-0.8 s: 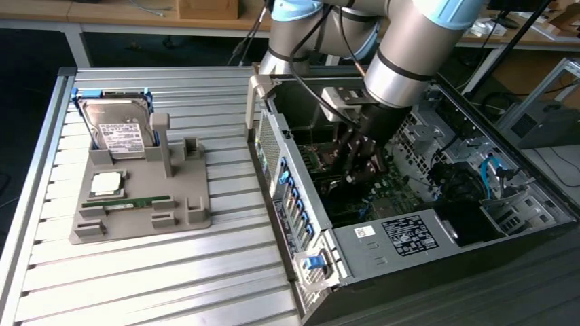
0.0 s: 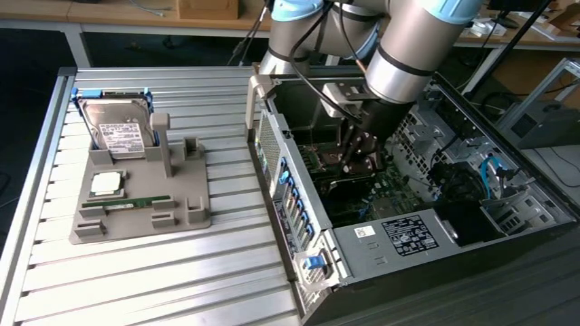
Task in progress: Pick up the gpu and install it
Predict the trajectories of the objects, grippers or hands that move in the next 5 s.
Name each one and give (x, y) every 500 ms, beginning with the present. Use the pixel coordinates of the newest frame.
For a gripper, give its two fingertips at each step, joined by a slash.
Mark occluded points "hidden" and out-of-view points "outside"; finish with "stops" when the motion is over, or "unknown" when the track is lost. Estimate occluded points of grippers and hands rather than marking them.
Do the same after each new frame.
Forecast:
gripper: (351, 162)/(351, 163) (347, 161)/(347, 162) (340, 163)/(340, 164) (339, 166)/(339, 167) (339, 168)/(339, 168) (339, 171)/(339, 171) (339, 172)/(339, 172) (339, 173)/(339, 173) (341, 167)/(341, 167) (346, 165)/(347, 165) (357, 163)/(357, 163)

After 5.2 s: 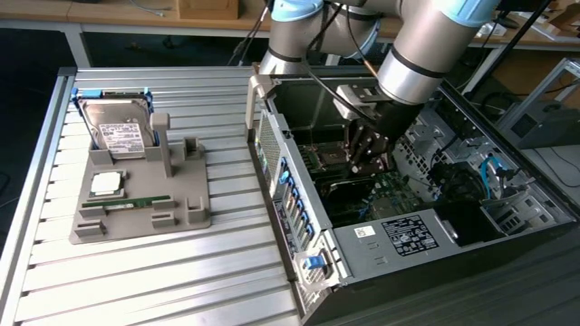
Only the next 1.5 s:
gripper: (361, 162)/(361, 163) (369, 160)/(369, 161) (375, 158)/(375, 158) (375, 158)/(375, 158)

